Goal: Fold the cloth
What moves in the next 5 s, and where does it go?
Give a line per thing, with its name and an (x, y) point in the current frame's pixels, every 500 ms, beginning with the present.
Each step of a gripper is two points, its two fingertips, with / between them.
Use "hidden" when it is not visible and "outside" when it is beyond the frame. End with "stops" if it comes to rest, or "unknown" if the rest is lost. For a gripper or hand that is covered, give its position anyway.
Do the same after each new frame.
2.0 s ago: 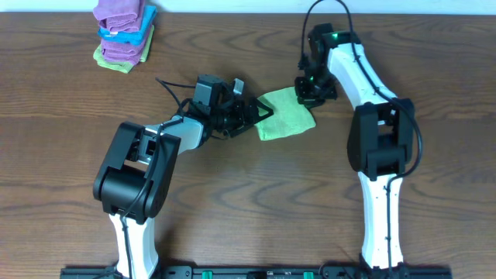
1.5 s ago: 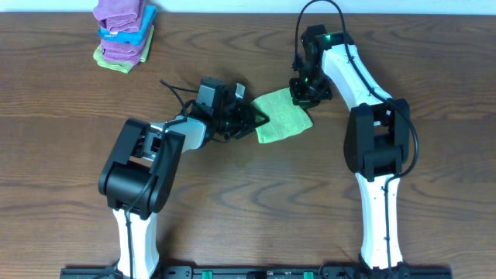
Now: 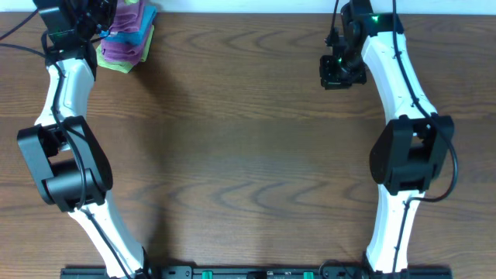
green cloth: (129, 1) (131, 7) (131, 12) (132, 16) stops
left gripper: (119, 1)/(116, 2) (125, 7)/(122, 8) (128, 14)/(124, 11) (124, 12)/(114, 5) (117, 18)/(96, 10) (115, 31)/(91, 16) (122, 66)/(95, 55) (150, 157)/(95, 159) (150, 167)/(95, 167) (150, 175)/(96, 177) (135, 160)/(89, 168)
right gripper: (325, 85)/(332, 87) (324, 84)/(331, 85) (323, 83)/(331, 84) (323, 83)/(331, 84) (324, 83)/(332, 84) (333, 83)/(342, 84) (350, 100)/(367, 92) (360, 165)/(395, 133) (368, 175)/(409, 151) stops

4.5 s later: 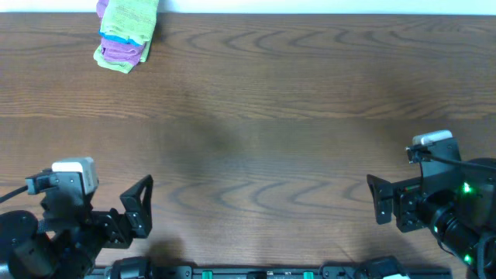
left gripper: (150, 175)/(96, 177) (135, 160)/(89, 168) (133, 156)/(92, 167) (139, 160)/(100, 173) (150, 161)/(110, 173) (154, 162)/(114, 173) stops
right gripper: (368, 175)/(409, 151) (368, 176)/(409, 151) (367, 176)/(408, 151) (367, 176)/(408, 151) (367, 176)/(408, 151) (368, 175)/(409, 150) (369, 170)/(409, 147) (363, 171)/(401, 170) (349, 188)/(379, 191) (342, 193)/(369, 192) (341, 195)/(367, 192)

